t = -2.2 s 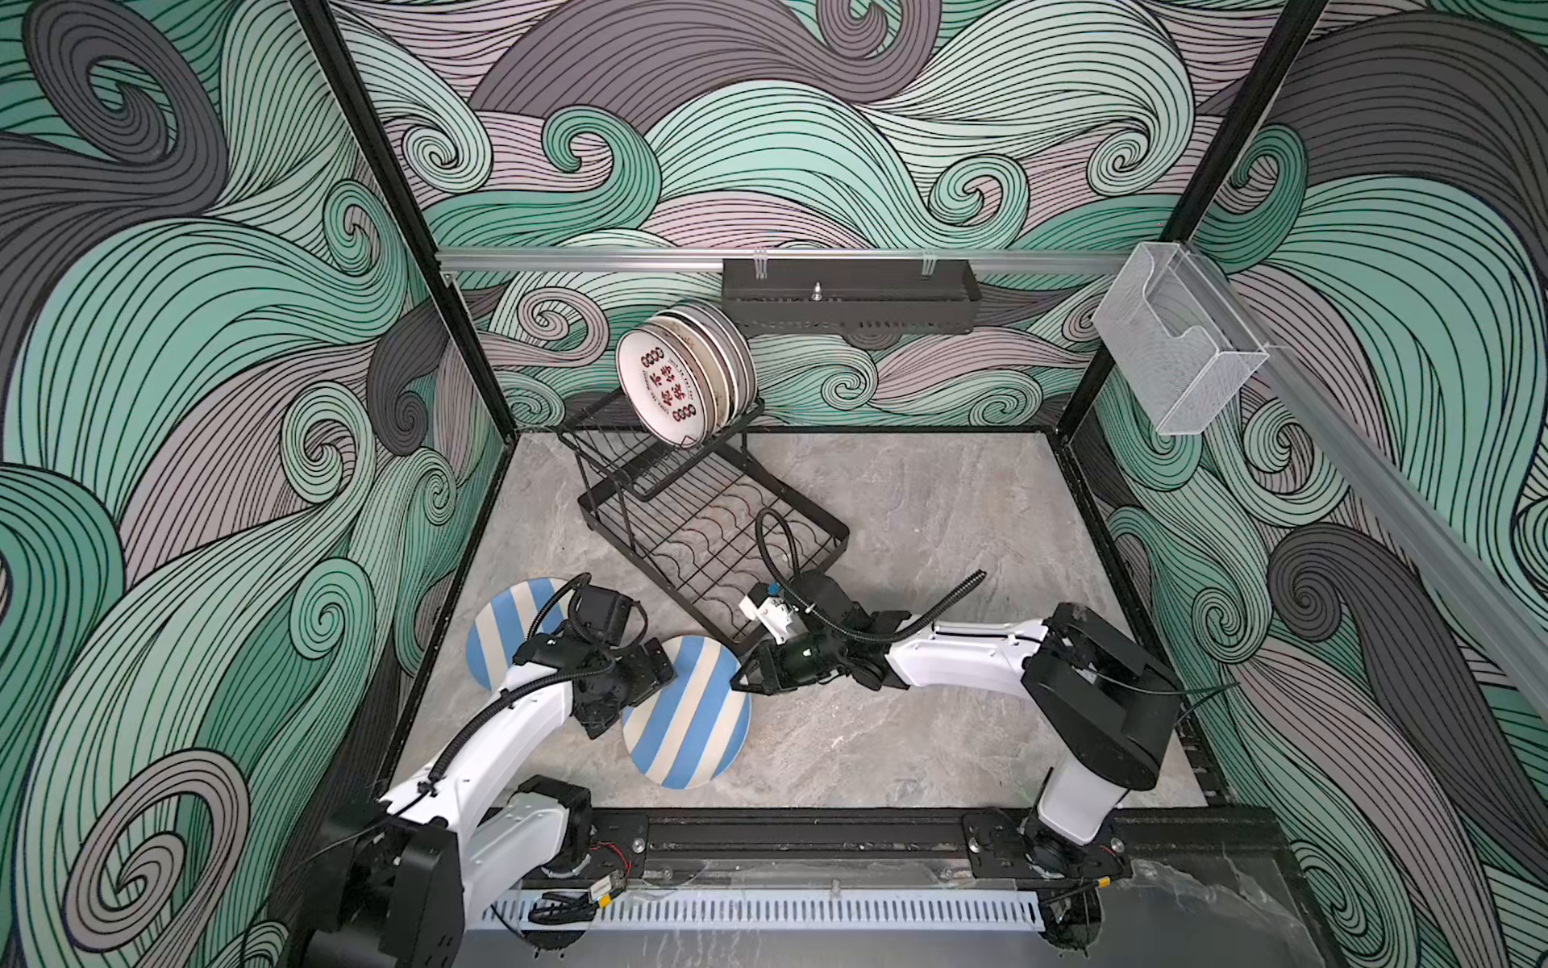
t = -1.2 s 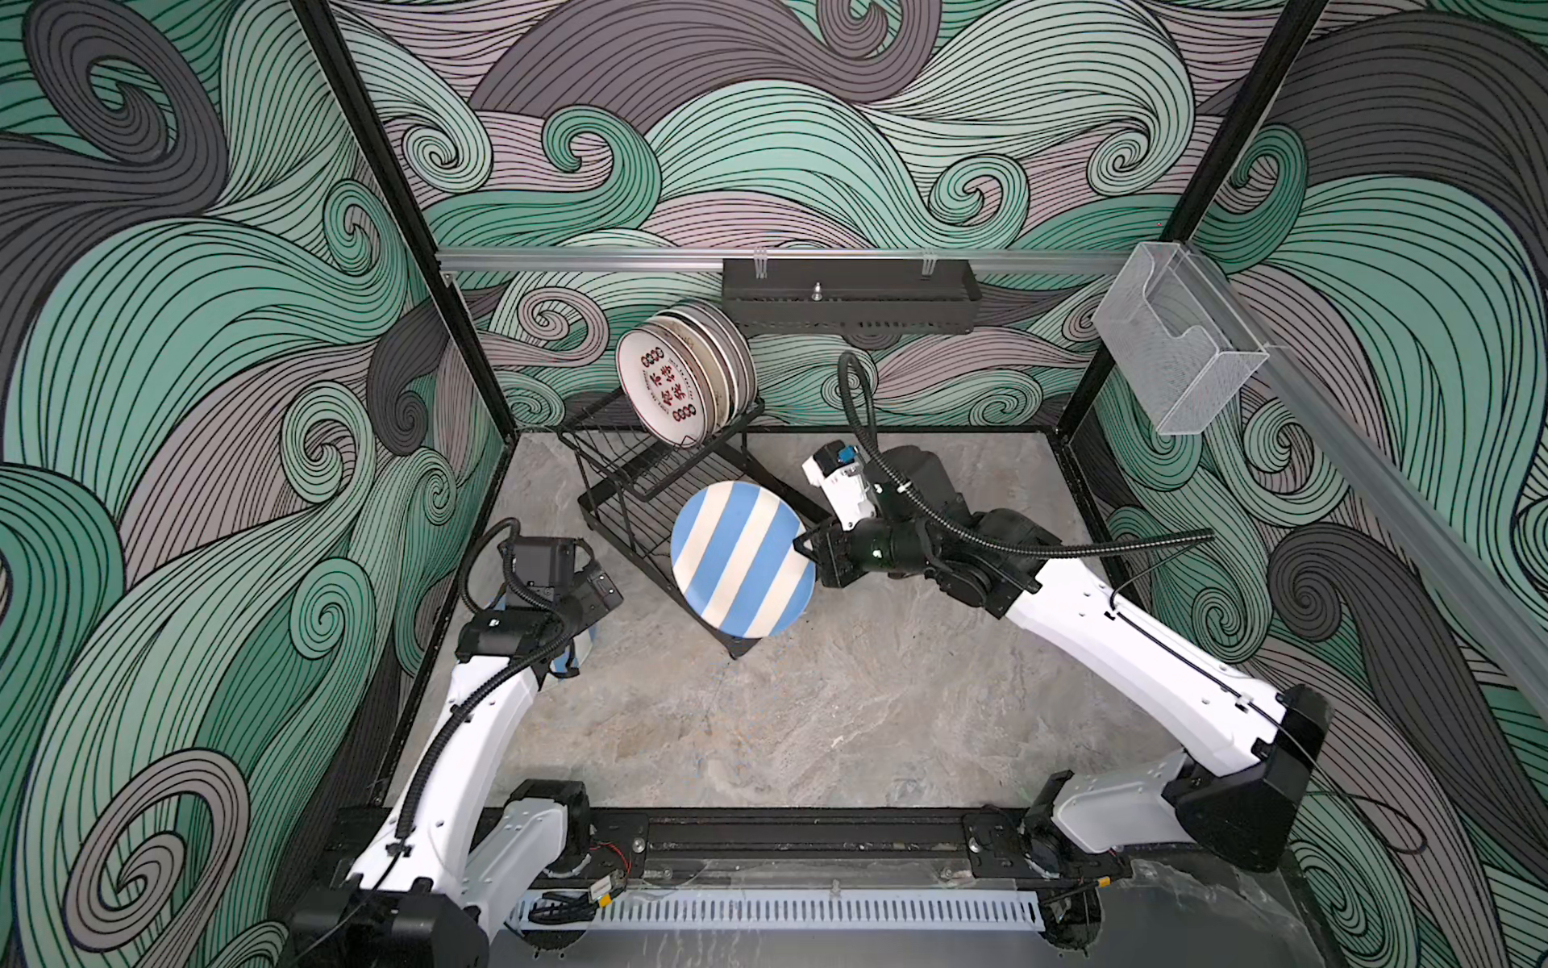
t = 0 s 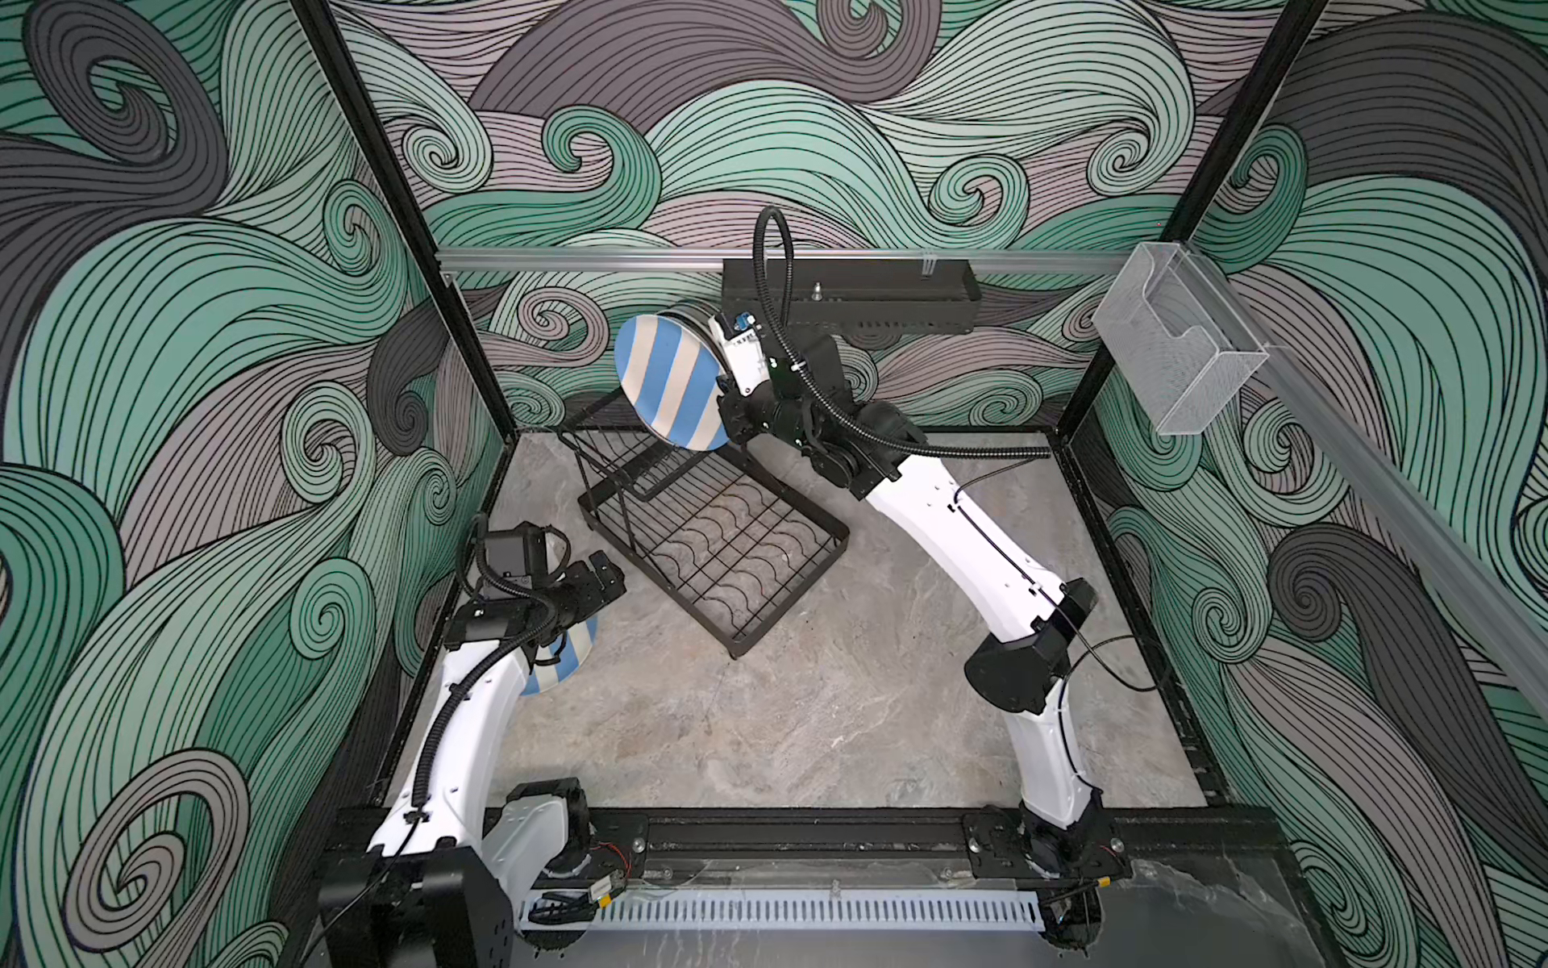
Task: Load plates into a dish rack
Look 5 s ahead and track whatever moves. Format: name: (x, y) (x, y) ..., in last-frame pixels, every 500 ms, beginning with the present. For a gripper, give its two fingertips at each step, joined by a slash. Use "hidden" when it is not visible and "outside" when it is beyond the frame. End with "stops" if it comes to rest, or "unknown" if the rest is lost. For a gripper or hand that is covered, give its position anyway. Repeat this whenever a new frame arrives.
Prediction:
robot's left gripper: (570, 608)/(620, 572) (574, 608)/(623, 573) (574, 609)/(624, 573) (574, 609)/(624, 573) (572, 609)/(623, 574) (569, 611)/(620, 575) (532, 589)/(591, 555) (491, 580)/(547, 545) (497, 574)/(549, 544) (493, 601)/(542, 566) (502, 607)/(551, 572)
robot's right gripper: (721, 379)/(722, 378) (705, 360)/(707, 359) (698, 374)/(700, 373) (694, 379)/(695, 378) (690, 380)/(692, 379) (671, 398)/(695, 384) (692, 394)/(738, 367) (769, 528)/(812, 495) (795, 598)/(833, 563) (777, 624)/(810, 584) (767, 634)/(798, 594)

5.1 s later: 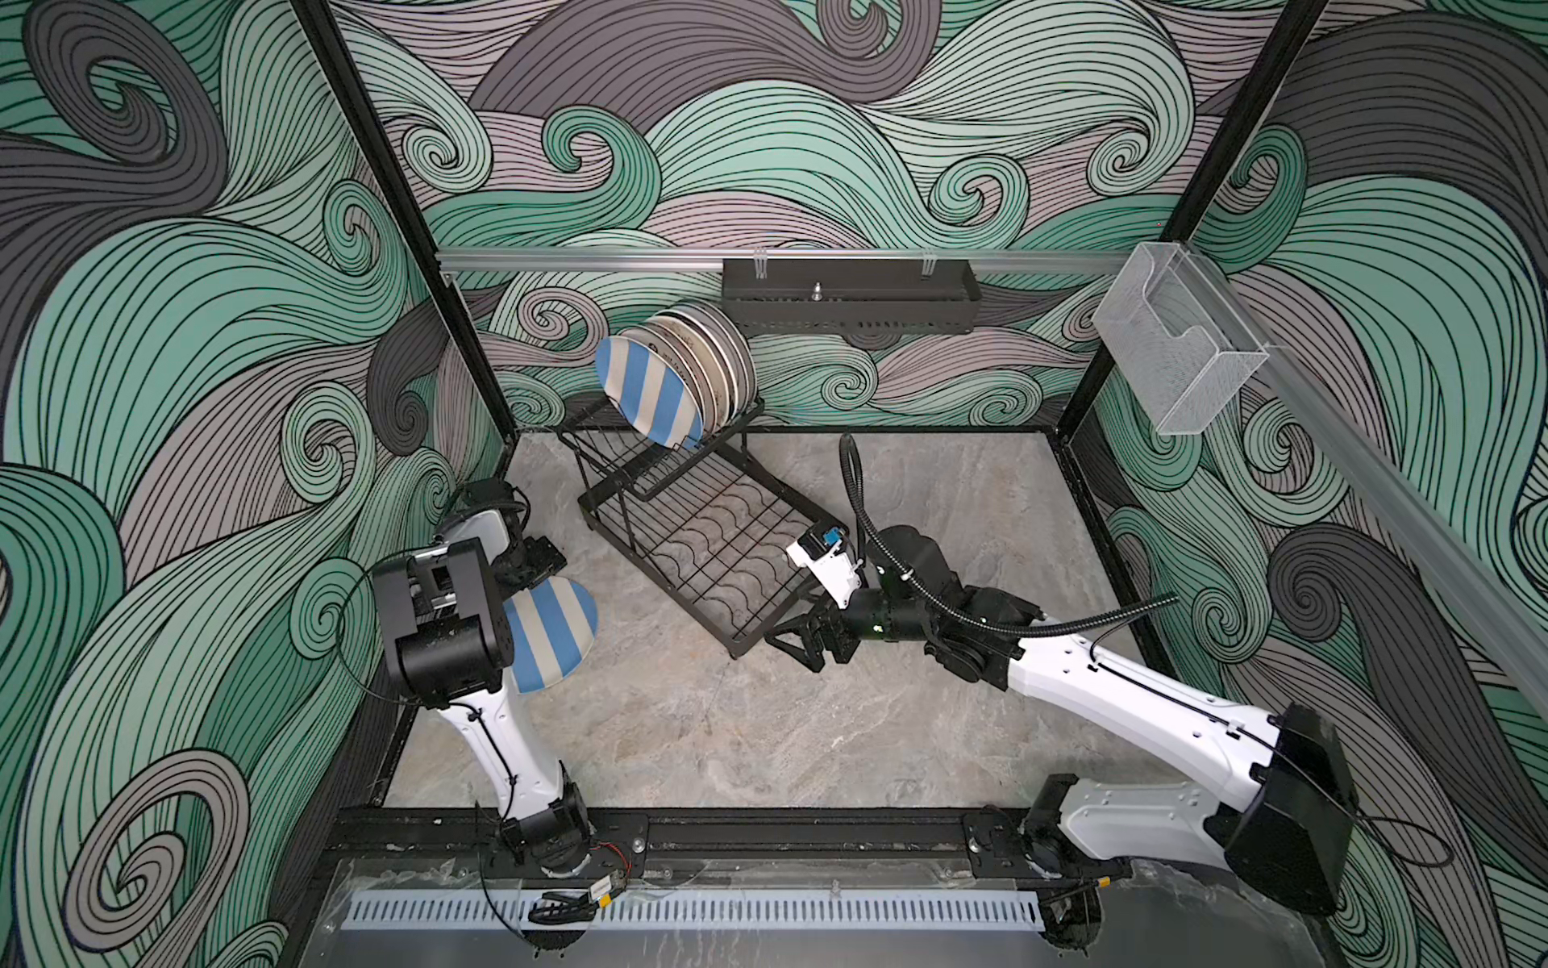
blue striped plate: (539, 634) (539, 637) (538, 640) (537, 644) (537, 644) (537, 644) (546, 653) (578, 675) (593, 682) stops
robot's left gripper: (503, 610)/(551, 574) (523, 646)/(569, 604) (510, 627)/(559, 584) (477, 588)/(530, 556) (475, 588)/(525, 554) (487, 590)/(536, 556) (495, 609)/(542, 573) (521, 657)/(564, 609) (536, 662)/(574, 612) (534, 680)/(574, 628) (535, 684)/(575, 632)
robot's right gripper: (766, 636)/(797, 596) (749, 653)/(775, 612) (747, 661)/(772, 620) (749, 663)/(776, 621) (748, 668)/(776, 625) (753, 678)/(779, 634) (750, 685)/(775, 643) (727, 683)/(754, 654) (646, 706)/(677, 678) (649, 714)/(681, 683) (644, 688)/(678, 663)

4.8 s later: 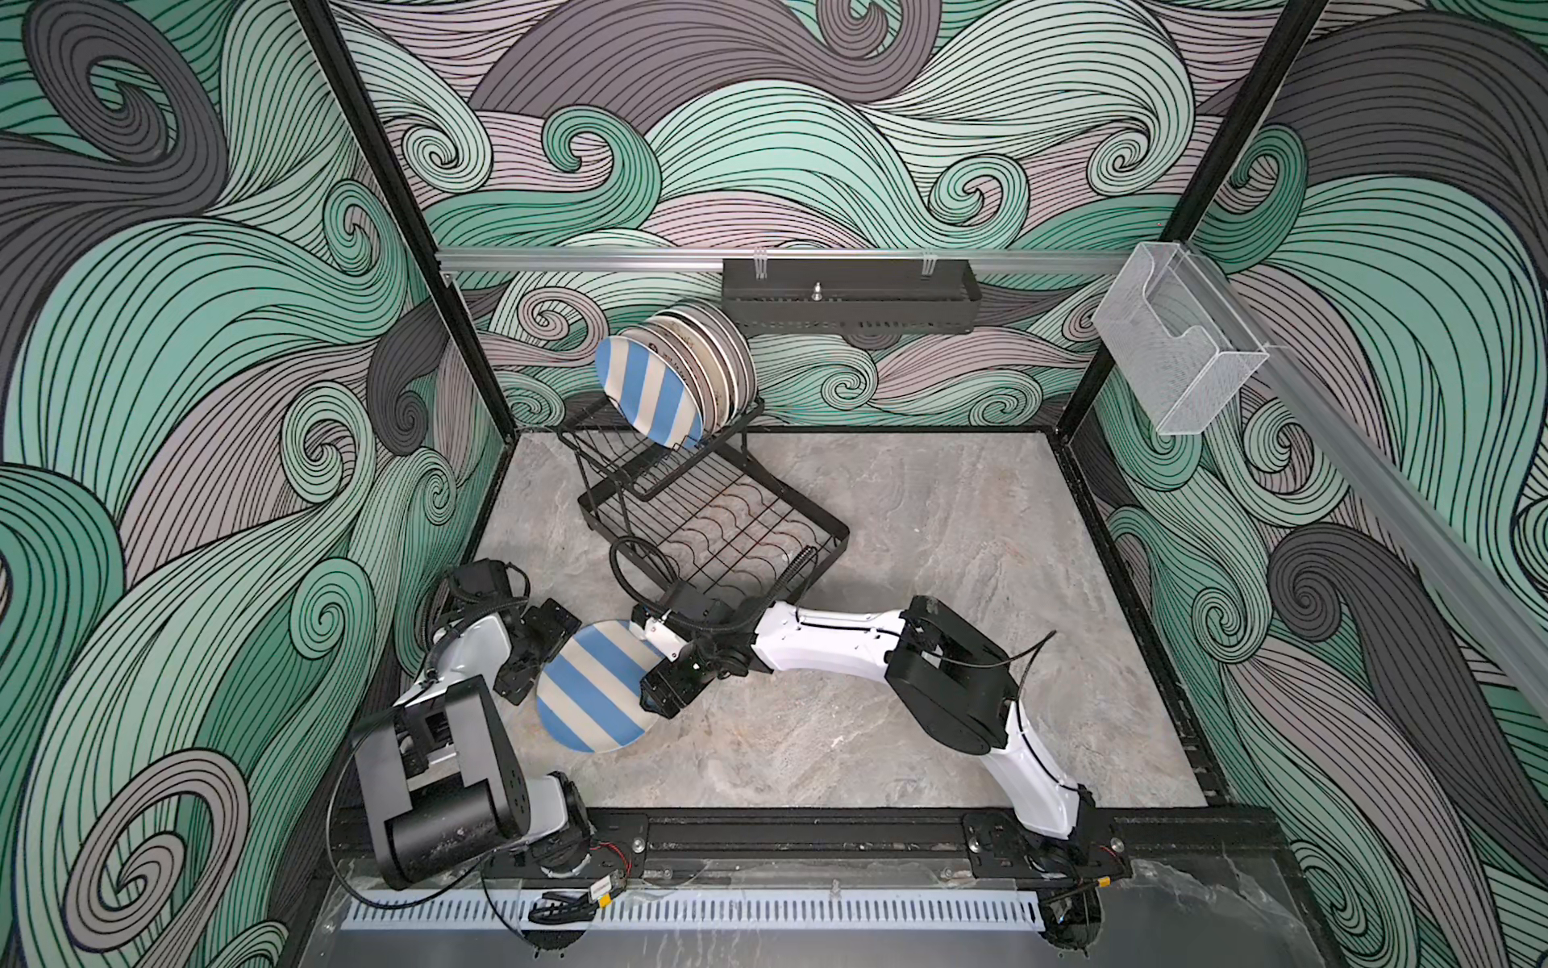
blue striped plate: (600, 685) (602, 685) (597, 704) (591, 724) (590, 728) (589, 728) (588, 728) (588, 728) (585, 729) (587, 723) (622, 695)
robot's left gripper: (533, 682)/(573, 630) (538, 683)/(577, 631) (542, 674)/(580, 622) (539, 679)/(577, 627) (511, 714)/(553, 655) (530, 744)/(564, 681) (540, 732)/(570, 668) (551, 720)/(579, 658) (561, 699)/(586, 639) (566, 687)/(589, 629) (535, 652)/(568, 595)
robot's right gripper: (646, 704)/(679, 673) (640, 684)/(670, 669) (637, 680)/(658, 673) (635, 679)/(660, 667) (650, 683)/(680, 664) (641, 695)/(672, 672) (635, 703)/(665, 680) (626, 707)/(652, 690) (633, 701)/(646, 694) (642, 690)/(645, 689) (668, 632)/(669, 631)

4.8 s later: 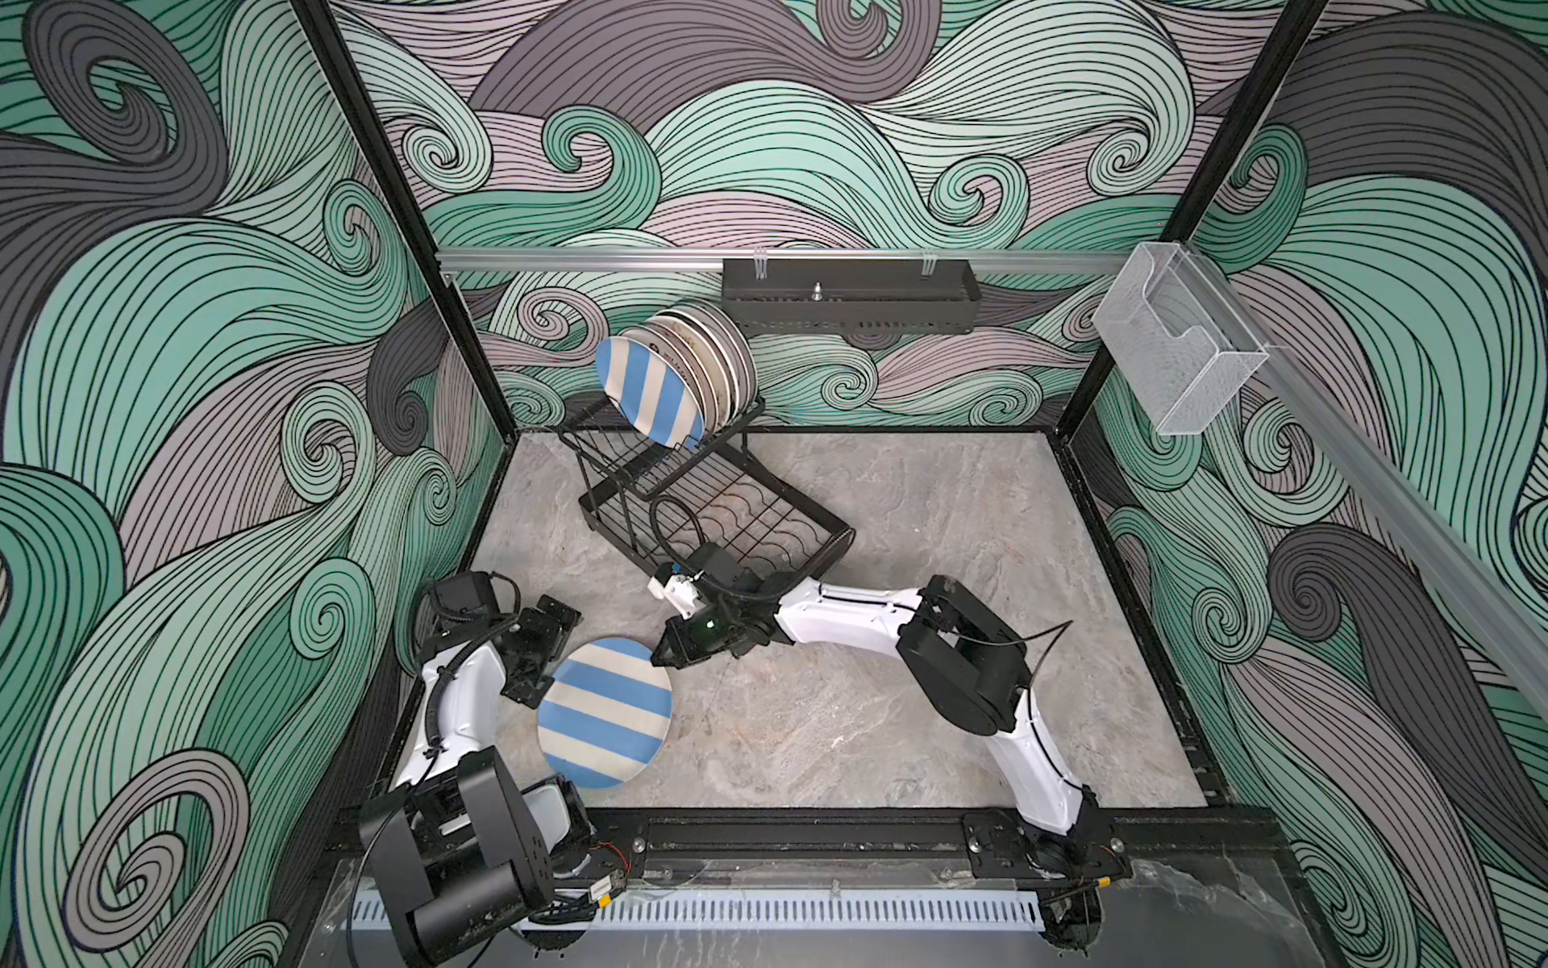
blue striped plate: (605, 711) (649, 671) (660, 661) (662, 663) (676, 675) (700, 651) (735, 602) stops
robot's left gripper: (553, 677)/(581, 618) (561, 680)/(592, 624) (601, 662)/(633, 614) (607, 650)/(639, 607) (625, 646)/(655, 605) (606, 653)/(644, 612) (621, 642)/(659, 603) (664, 627)/(705, 597) (692, 614)/(737, 592) stops
robot's right gripper: (654, 661)/(656, 660) (702, 623)/(703, 623) (709, 618)/(709, 618) (708, 618)/(709, 618) (706, 617)/(707, 616) (732, 588)/(734, 588) (787, 556)/(788, 556) (796, 568)/(797, 569) (798, 572)/(798, 572) stops

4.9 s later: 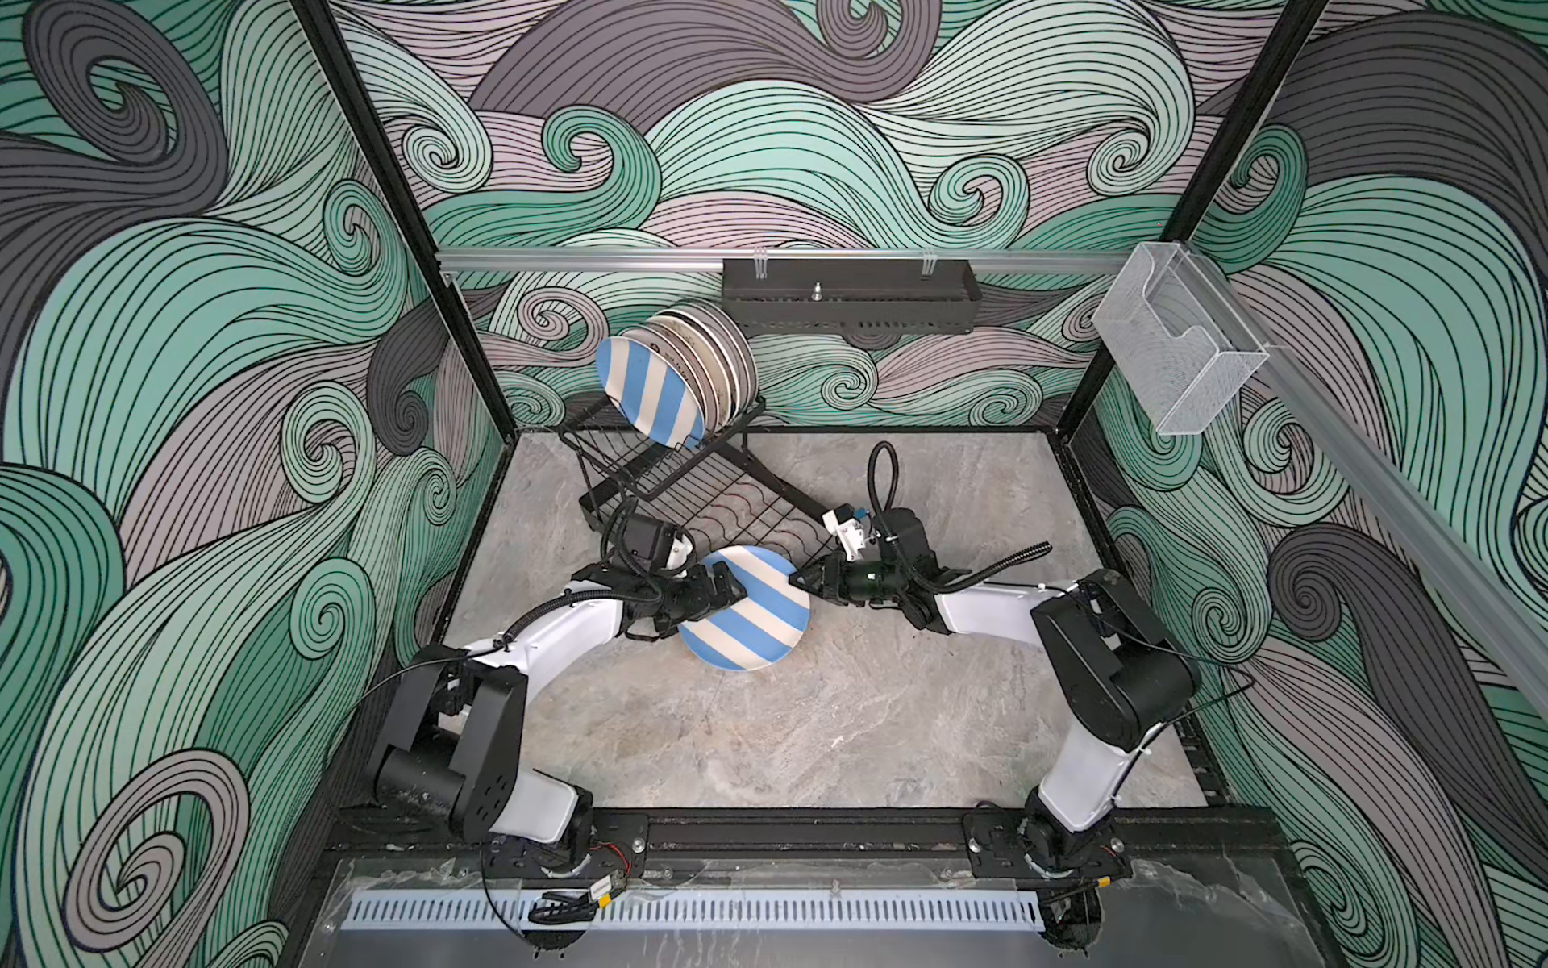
blue striped plate: (743, 607) (744, 600) (754, 590) (765, 558) (722, 457) (679, 384) (647, 363) (648, 371) (646, 386) (642, 397) (641, 401)
robot's left gripper: (700, 615)/(746, 593) (702, 613)/(748, 590) (691, 605)/(741, 585) (591, 600)/(646, 570) (568, 597)/(623, 568) (569, 599)/(623, 571) (566, 601)/(619, 571) (565, 600)/(618, 570) (565, 600)/(618, 570) (564, 600)/(616, 569) (535, 588)/(593, 556)
robot's right gripper: (788, 580)/(794, 583) (787, 578)/(790, 580) (792, 573)/(793, 573) (826, 524)/(827, 524) (778, 399)/(780, 398) (712, 372)/(714, 371) (686, 343)/(687, 341) (685, 352)/(687, 351) (684, 369)/(685, 368) (670, 378)/(684, 367) (700, 392)/(743, 359)

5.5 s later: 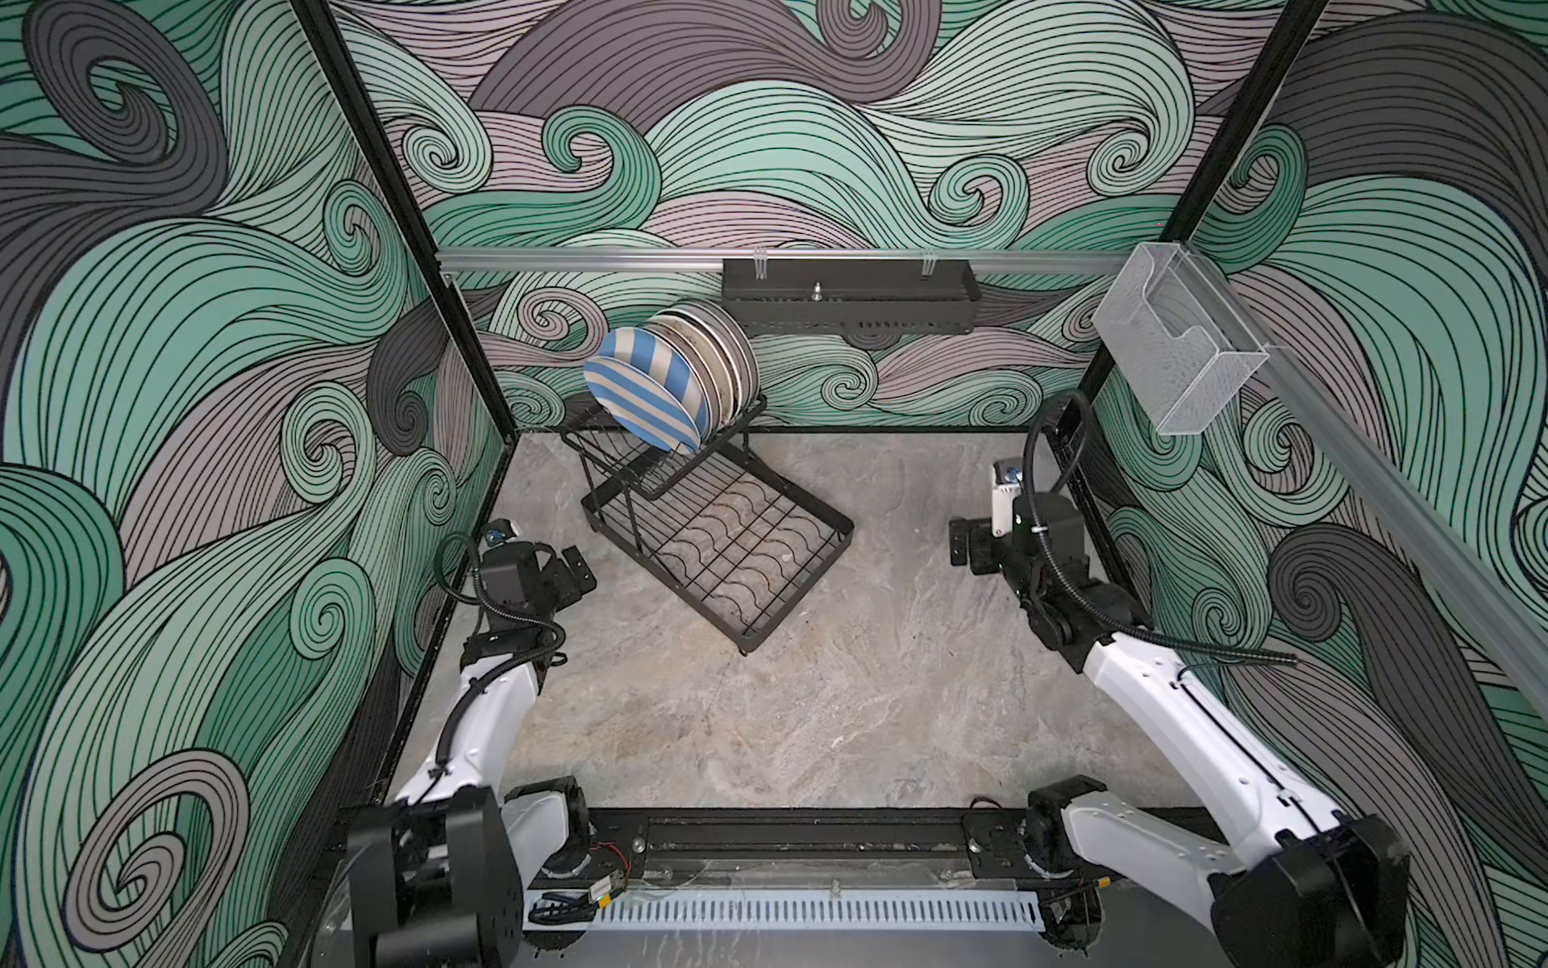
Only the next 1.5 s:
robot's left gripper: (518, 583)/(575, 555) (538, 573)/(594, 556) (574, 560)/(628, 556) unknown
robot's right gripper: (954, 519)/(1022, 511) (966, 568)/(1025, 572) (968, 553)/(1027, 559) unknown

